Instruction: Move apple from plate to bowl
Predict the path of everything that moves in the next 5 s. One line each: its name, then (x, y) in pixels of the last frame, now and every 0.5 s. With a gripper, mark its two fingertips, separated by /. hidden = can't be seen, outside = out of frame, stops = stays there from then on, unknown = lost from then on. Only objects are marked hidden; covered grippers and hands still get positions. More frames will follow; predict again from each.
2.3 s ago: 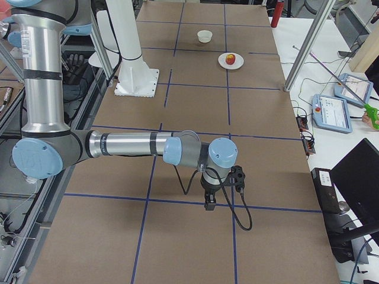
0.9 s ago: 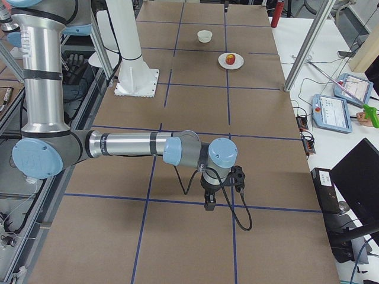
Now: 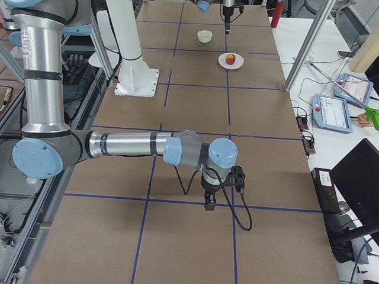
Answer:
red-yellow apple: (230, 59) (230, 59) (230, 59) (230, 59) (230, 59) (230, 58) (227, 46) (224, 34) (218, 33) (211, 32) (205, 32)
right gripper: (227, 34)/(227, 31) (229, 47)/(229, 42) (233, 55)/(232, 50) (234, 59)/(233, 54) (233, 62)/(231, 58) (232, 61)/(231, 57) (228, 49)/(227, 45) (224, 37)/(223, 33) (218, 36)/(217, 32) (211, 35)/(211, 32) (205, 35)/(205, 31)

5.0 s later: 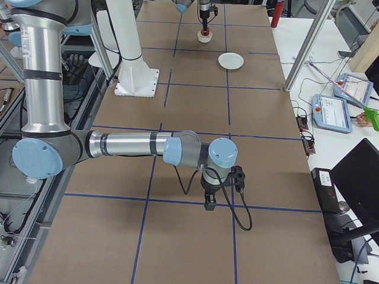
right gripper: (205, 35)/(205, 31) (204, 37)/(204, 34) (204, 37)/(204, 33) (207, 29)/(207, 25) (211, 19)/(211, 16) (214, 14)/(214, 10) outside outside outside outside outside

